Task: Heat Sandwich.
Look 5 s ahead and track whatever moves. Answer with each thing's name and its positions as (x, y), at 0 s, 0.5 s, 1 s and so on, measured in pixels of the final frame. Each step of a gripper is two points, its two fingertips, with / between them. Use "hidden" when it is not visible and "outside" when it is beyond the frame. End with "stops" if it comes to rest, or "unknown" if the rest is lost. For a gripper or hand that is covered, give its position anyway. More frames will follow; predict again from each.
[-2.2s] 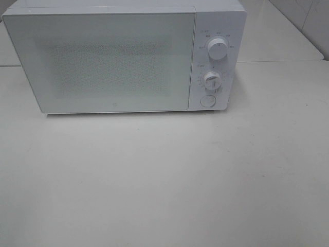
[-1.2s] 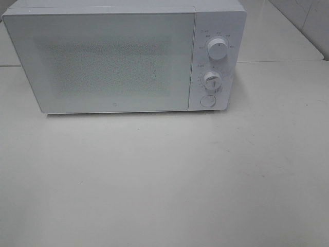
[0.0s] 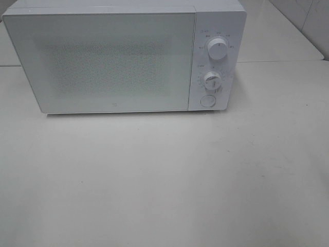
black robot gripper: outside (316, 66)/(319, 57) (304, 65)/(307, 55) (277, 77)/(281, 69) (247, 99)/(251, 93) (217, 121)/(221, 117) (217, 128)/(220, 118) (225, 131)/(226, 113) (229, 124)/(229, 119) (226, 123)/(226, 119) (222, 110)/(222, 107)

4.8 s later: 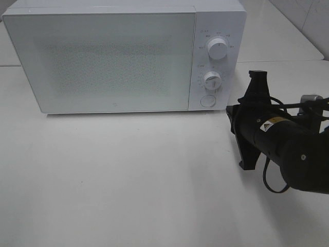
white microwave door: (105, 61) (105, 61) (105, 61) (105, 61) (104, 65) (100, 79) (83, 98) (55, 117) stops
black robot gripper: (227, 111)/(227, 108) (212, 109)/(212, 105) (207, 106)/(207, 103) (206, 104)/(206, 101) (205, 102)/(205, 99) (205, 102)/(205, 99) (205, 102)/(205, 99) (205, 102)/(205, 99) (205, 102)/(204, 99) (203, 107)/(203, 104) (201, 117)/(200, 113)

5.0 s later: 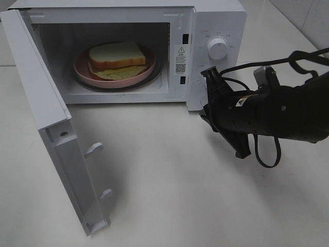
black robot gripper: (202, 116)/(200, 113) (197, 127)/(198, 122) (200, 146)/(200, 140) (218, 160)/(220, 153) (236, 173)/(239, 165) (241, 172)/(246, 163) (222, 149)/(228, 140) (193, 125)/(197, 117) (165, 109)/(169, 100) (149, 103)/(152, 93) (134, 99)/(137, 88)

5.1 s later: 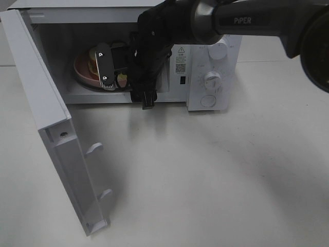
pink plate with sandwich: (115, 65) (115, 65) (115, 65) (116, 65) (119, 64) (124, 65) (125, 68) (121, 70) (118, 71) (123, 74) (139, 78)
black robot gripper: (132, 99)/(134, 87) (126, 92)/(129, 80) (124, 89)/(127, 80) (123, 87)/(125, 81) (126, 86)/(127, 81) (132, 87)/(133, 82) (136, 90)/(138, 84) (138, 91)/(140, 86) (141, 93)/(143, 87) (150, 97)/(152, 91) (168, 103)/(170, 96)

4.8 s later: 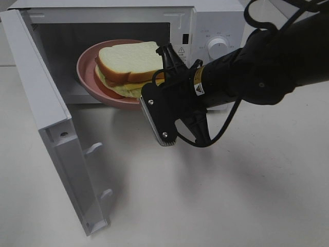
pink plate with sandwich: (130, 75) (153, 83) (189, 89) (232, 95) (270, 98) (315, 93) (323, 105) (328, 117) (328, 133) (328, 144) (328, 155)
black robot gripper: (157, 99)/(159, 93) (186, 109)/(188, 102) (226, 115)/(228, 108) (277, 122)/(279, 114) (315, 125)/(317, 116) outside outside (320, 131)/(321, 125) (312, 147)/(314, 142) (309, 156)/(312, 151) (304, 169)/(307, 164)

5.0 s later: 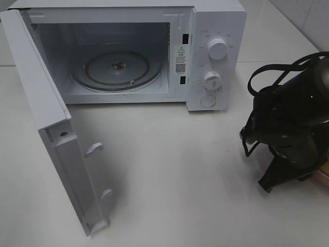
black robot gripper: (304, 169)/(307, 164) (302, 171)/(308, 163) (300, 173)/(308, 162) (294, 168)/(304, 159) (285, 160)/(298, 155) (292, 145)/(306, 145) outside outside outside outside outside

